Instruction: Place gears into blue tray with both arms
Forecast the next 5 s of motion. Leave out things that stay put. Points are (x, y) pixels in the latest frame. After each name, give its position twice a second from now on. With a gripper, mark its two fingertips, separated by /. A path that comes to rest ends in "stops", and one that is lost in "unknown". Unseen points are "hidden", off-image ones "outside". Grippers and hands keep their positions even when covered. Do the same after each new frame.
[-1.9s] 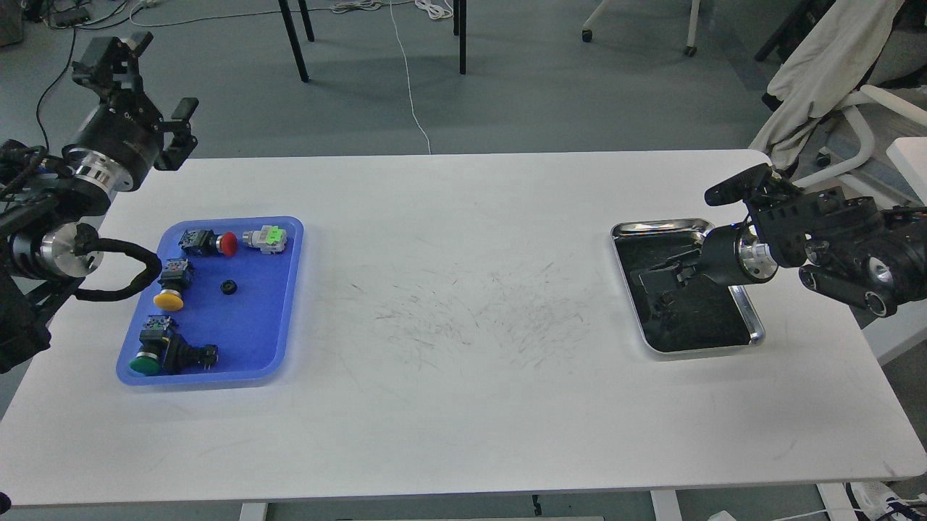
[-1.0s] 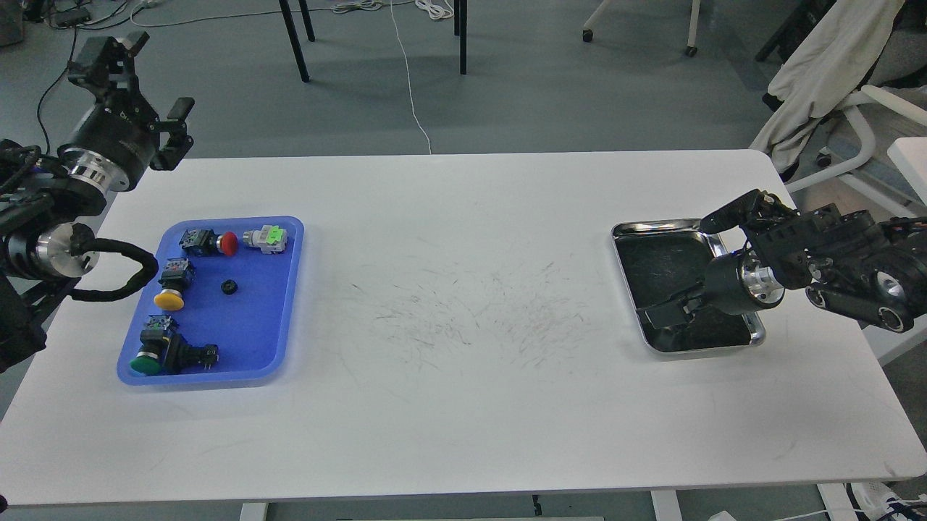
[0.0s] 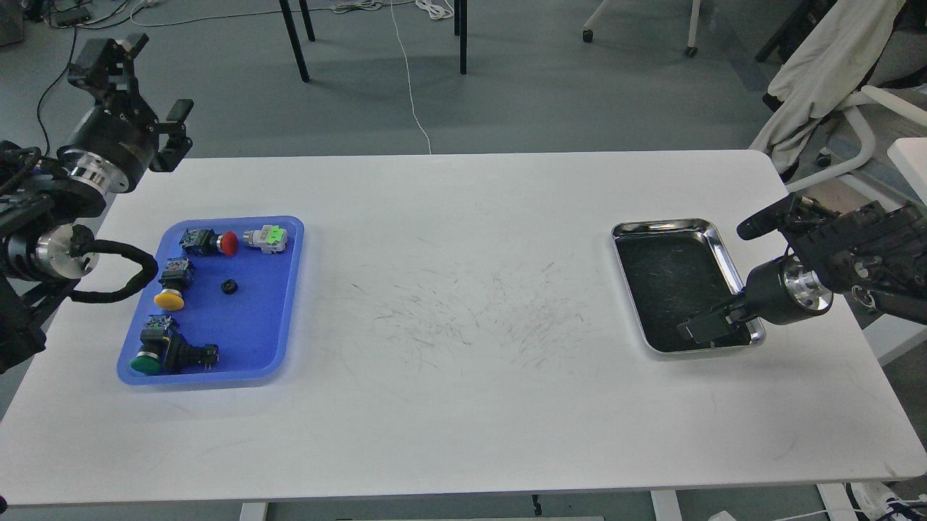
small black gear: hidden (690, 323) hidden hidden hidden (690, 323) (690, 322) (691, 305) (650, 199) (516, 119) (496, 136)
robot's left gripper: (142, 40)/(187, 99) (141, 41)/(186, 100) (137, 41)/(182, 100) (127, 39)/(173, 99) (122, 40)/(168, 100) (122, 42)/(168, 101) (123, 48)/(168, 107) (123, 49)/(168, 108) (107, 47)/(153, 106) (68, 38)/(118, 101) (72, 46)/(121, 109)
robot's right gripper: (686, 336)/(726, 312) (703, 323)/(745, 300) (687, 330)/(727, 306) (684, 333)/(722, 309) (681, 333)/(714, 312) (686, 331)/(709, 315) (697, 323)/(708, 315) (701, 314)/(702, 314) (662, 189)/(663, 189) (527, 119)/(528, 119) (499, 136)/(500, 136)

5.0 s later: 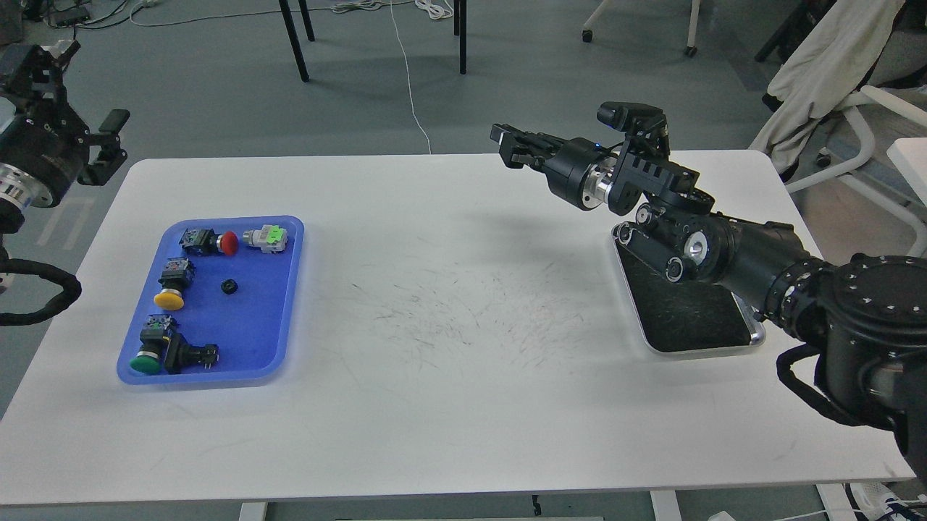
small black gear: (497, 135) (456, 179) (437, 242) (437, 290) (441, 300) (444, 289) (436, 305) (427, 320) stops
robot's left gripper: (72, 46)/(121, 109) (76, 45)/(124, 108) (63, 37)/(113, 102) (48, 31)/(101, 97) (49, 34)/(100, 100) (46, 33)/(98, 99) (45, 33)/(96, 99) (44, 39)/(93, 105) (96, 61)/(130, 126) (209, 99)/(222, 159) (249, 155)/(239, 198)
robot's right gripper: (499, 136)/(500, 136) (459, 179)/(460, 179) (434, 255)/(436, 256) (437, 293)/(441, 294) (436, 302)/(456, 309) (437, 281)/(467, 297) (439, 272)/(469, 291) (427, 192)/(454, 221) (488, 81)/(498, 127) outside/(618, 40) outside/(686, 20)

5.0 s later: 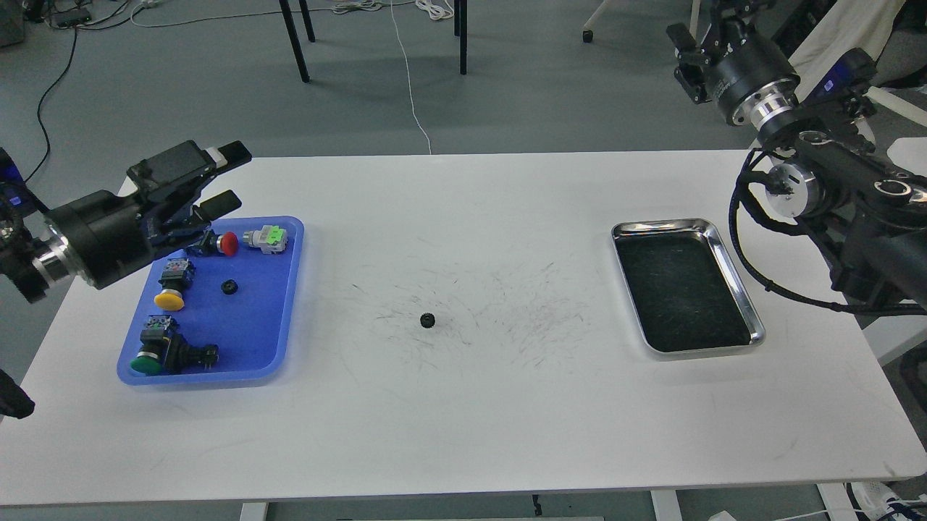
robot's left gripper: (246, 151)/(238, 195) (281, 218)/(254, 234) (322, 270)/(288, 265) (357, 234)/(324, 233) (439, 289)/(405, 261) (431, 326)/(403, 295) (445, 325)/(420, 293) (454, 322)/(437, 297) (439, 332)/(425, 312) (431, 324)/(423, 313) (426, 314)/(422, 309)
robot's right gripper: outside/(681, 22) (747, 3)/(716, 62) (745, 39)/(718, 94) (737, 41)/(711, 96) (753, 48)/(725, 102) (773, 75)/(739, 126) (771, 82)/(739, 132) (774, 85)/(742, 136) (774, 85)/(743, 135) (773, 86)/(742, 137) (775, 94)/(745, 144)

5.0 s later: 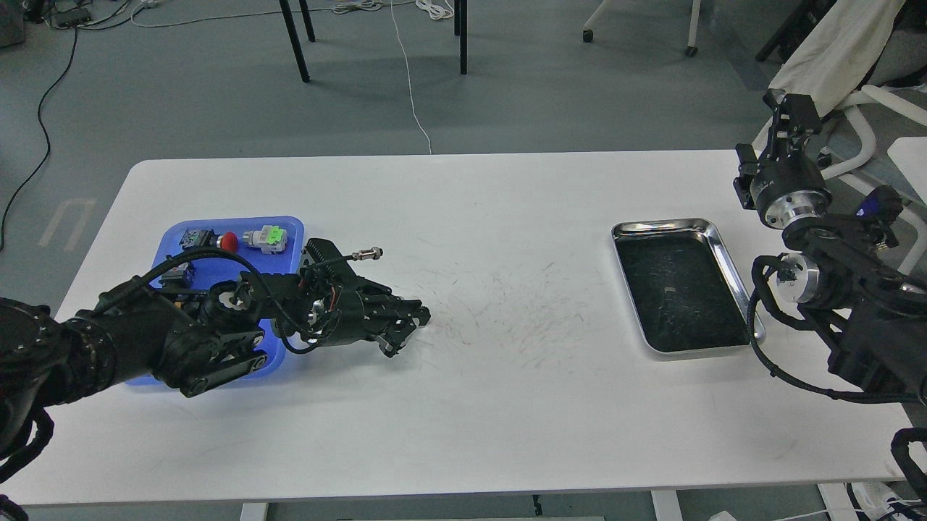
small black gear: (423, 314) (355, 255) (236, 275) (225, 299) (229, 315) stops
robot's left gripper: (426, 314)/(423, 310) (360, 256)/(356, 252) (239, 274)/(236, 272) (222, 307)/(219, 305) (231, 315)/(227, 312) (238, 317)/(220, 305) (236, 299)/(215, 287) (183, 130)/(160, 140) (127, 33)/(135, 89) (182, 85)/(199, 139) (172, 68)/(196, 124)
robot's right gripper: (776, 94)/(746, 144) (772, 100)/(744, 150) (767, 98)/(740, 147) (762, 101)/(737, 151) (760, 101)/(734, 151) (755, 101)/(731, 150) (754, 99)/(730, 149) (752, 76)/(727, 127) (744, 64)/(720, 117) (701, 64)/(677, 117) (677, 65)/(653, 118)

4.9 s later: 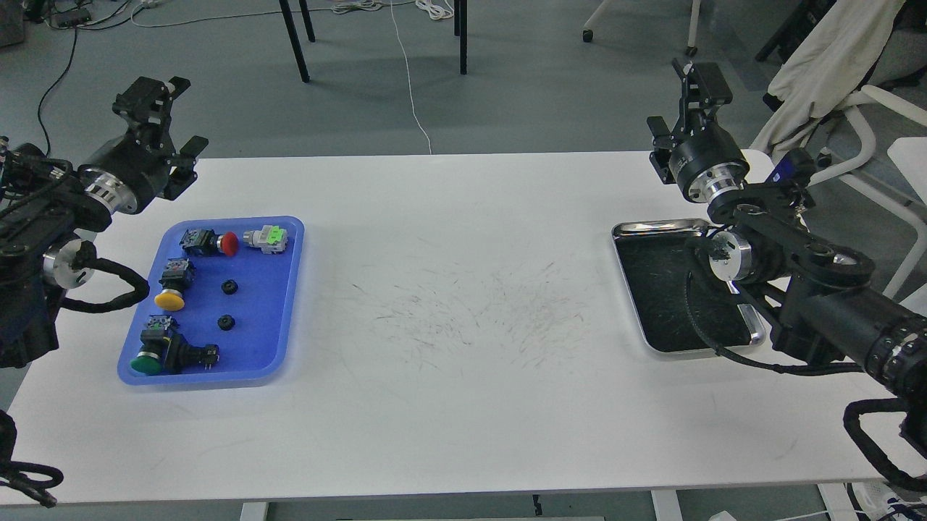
robot's left gripper: (182, 82)/(202, 136) (163, 54)/(191, 110) (185, 60)/(220, 114) (208, 75)/(238, 128) (218, 82)/(245, 134) (228, 76)/(249, 130) (355, 82)/(373, 141) (296, 72)/(321, 128) (270, 82)/(300, 135) (255, 86)/(286, 138) (249, 83)/(281, 135)
robot's right gripper: (680, 63)/(655, 116) (674, 66)/(650, 119) (679, 65)/(653, 118) (689, 56)/(660, 110) (719, 42)/(678, 94) (713, 53)/(673, 104) (712, 62)/(672, 113) (704, 70)/(664, 120) (684, 96)/(647, 145) (680, 98)/(643, 147) (657, 94)/(623, 145)

